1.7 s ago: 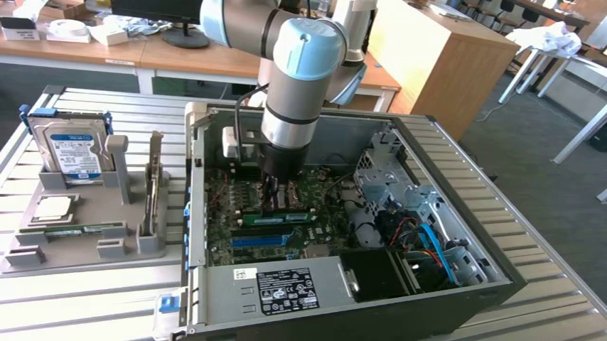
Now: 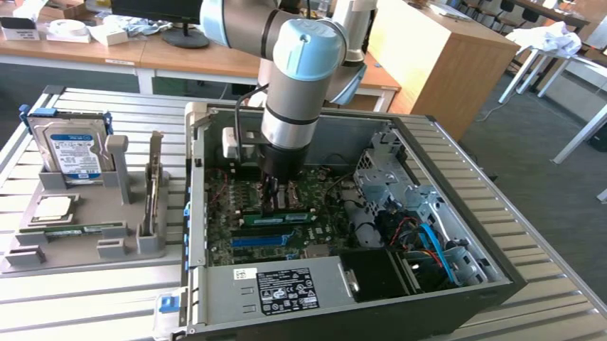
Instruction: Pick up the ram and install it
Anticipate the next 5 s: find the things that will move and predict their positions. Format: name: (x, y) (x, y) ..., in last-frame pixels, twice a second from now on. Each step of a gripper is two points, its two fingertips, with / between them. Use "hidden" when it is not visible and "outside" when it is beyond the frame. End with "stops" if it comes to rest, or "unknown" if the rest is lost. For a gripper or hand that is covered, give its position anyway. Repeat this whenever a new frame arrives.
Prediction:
gripper: (267, 215)/(267, 215) (267, 215)/(267, 215) (267, 211)/(267, 211) (269, 206)/(269, 206) (270, 200)/(270, 200) (271, 194)/(271, 194) (273, 188)/(273, 188) (274, 183)/(274, 183) (275, 178)/(275, 178) (276, 173)/(276, 173) (277, 169)/(277, 170)

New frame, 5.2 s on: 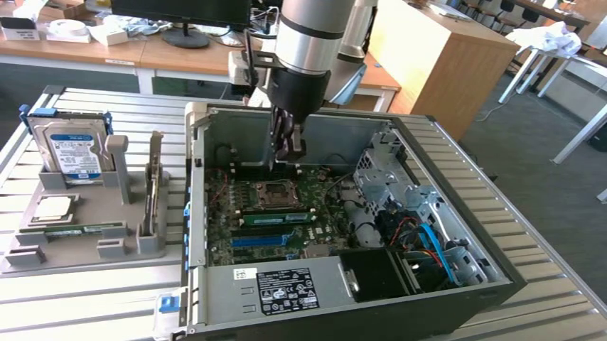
gripper: (277, 169)/(277, 169) (277, 169)/(277, 169) (279, 169)/(279, 169) (284, 169)/(284, 170) (289, 170)/(289, 170) (293, 170)/(293, 170) (297, 170)/(297, 170) stops

